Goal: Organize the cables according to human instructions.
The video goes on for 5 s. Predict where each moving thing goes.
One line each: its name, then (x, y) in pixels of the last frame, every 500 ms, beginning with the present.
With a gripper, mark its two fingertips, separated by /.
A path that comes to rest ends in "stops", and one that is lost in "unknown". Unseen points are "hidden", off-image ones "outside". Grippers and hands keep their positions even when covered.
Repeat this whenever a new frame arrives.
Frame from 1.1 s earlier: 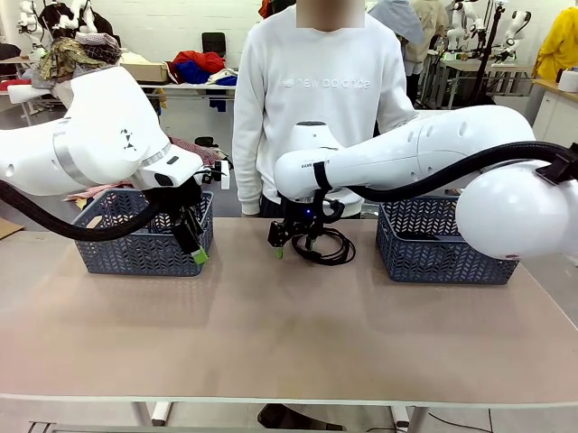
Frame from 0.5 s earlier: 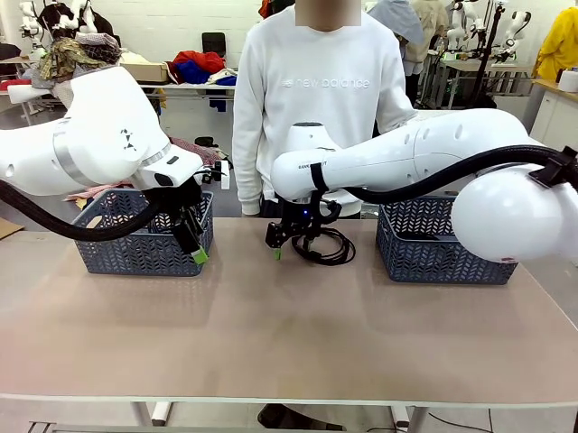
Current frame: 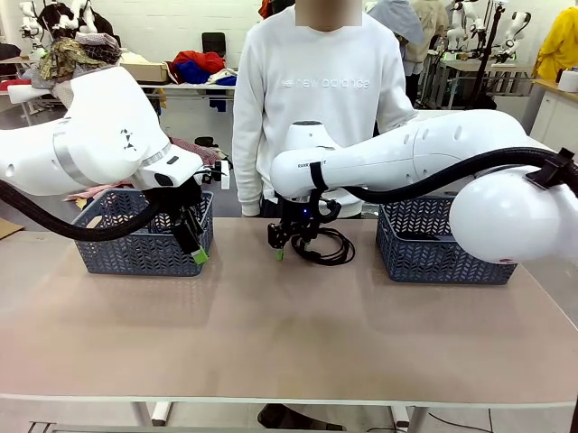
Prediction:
coiled black cable: (323, 246) (320, 248) (319, 244) (323, 232) (340, 210) (372, 190) (392, 186) (397, 189) (401, 191) (409, 194) (422, 201)
robot's right gripper: (300, 255)/(285, 258) (294, 255)/(291, 255) (294, 254)/(291, 255) (300, 240)/(297, 241) (331, 225)/(330, 226) (368, 203)/(368, 205) (397, 200)/(397, 202) (399, 205)/(399, 206) (399, 205)/(398, 207) (407, 208)/(407, 210) (424, 217)/(424, 219)

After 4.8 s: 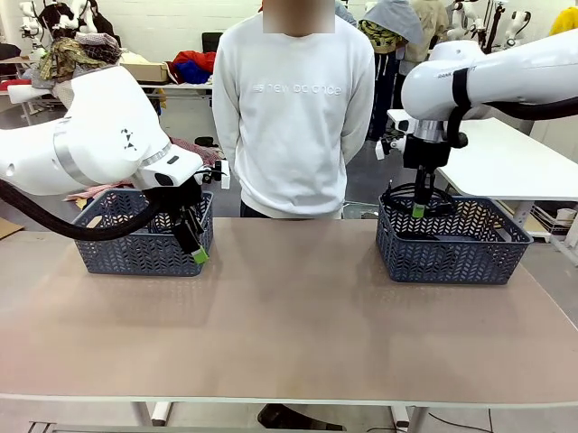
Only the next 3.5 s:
coiled black cable: (418, 199) (429, 203) (435, 209) (435, 215) (431, 240) (431, 247) stops
robot's right gripper: (418, 215)/(418, 216) (431, 220)/(432, 222) (438, 227)/(439, 229) (440, 227)/(441, 229) (438, 221)/(446, 233) (438, 215)/(449, 233) stops

